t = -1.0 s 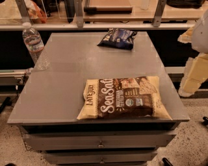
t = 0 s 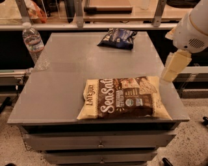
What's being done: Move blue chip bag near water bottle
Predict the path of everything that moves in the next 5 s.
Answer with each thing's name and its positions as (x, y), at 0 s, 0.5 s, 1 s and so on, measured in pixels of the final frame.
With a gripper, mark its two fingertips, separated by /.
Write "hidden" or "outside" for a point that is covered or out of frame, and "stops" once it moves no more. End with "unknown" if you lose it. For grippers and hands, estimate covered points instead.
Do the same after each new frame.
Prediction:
blue chip bag: (118, 39) (118, 39) (118, 39) (118, 39) (118, 39) (118, 39) (119, 38) (117, 36) (107, 34) (95, 42) (84, 49)
robot gripper with tan fingers: (164, 82)/(166, 36) (147, 71)/(151, 34) (131, 60)/(137, 32) (119, 50)/(125, 31) (119, 47)/(123, 32) (119, 45)/(123, 34) (121, 43)/(123, 36) (120, 39)/(121, 36) (111, 37)/(112, 33) (99, 44)/(100, 40) (91, 50)/(91, 45)

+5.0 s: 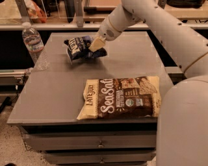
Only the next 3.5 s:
blue chip bag: (84, 49) (78, 51) (74, 54) (73, 54) (73, 54) (74, 54) stops
robot gripper with tan fingers: (91, 50)/(91, 45) (84, 52)/(84, 48) (80, 54)/(80, 50) (80, 55)/(80, 50) (79, 55)/(80, 51) (79, 58)/(79, 46) (78, 62)/(80, 39) (94, 55)/(97, 28)

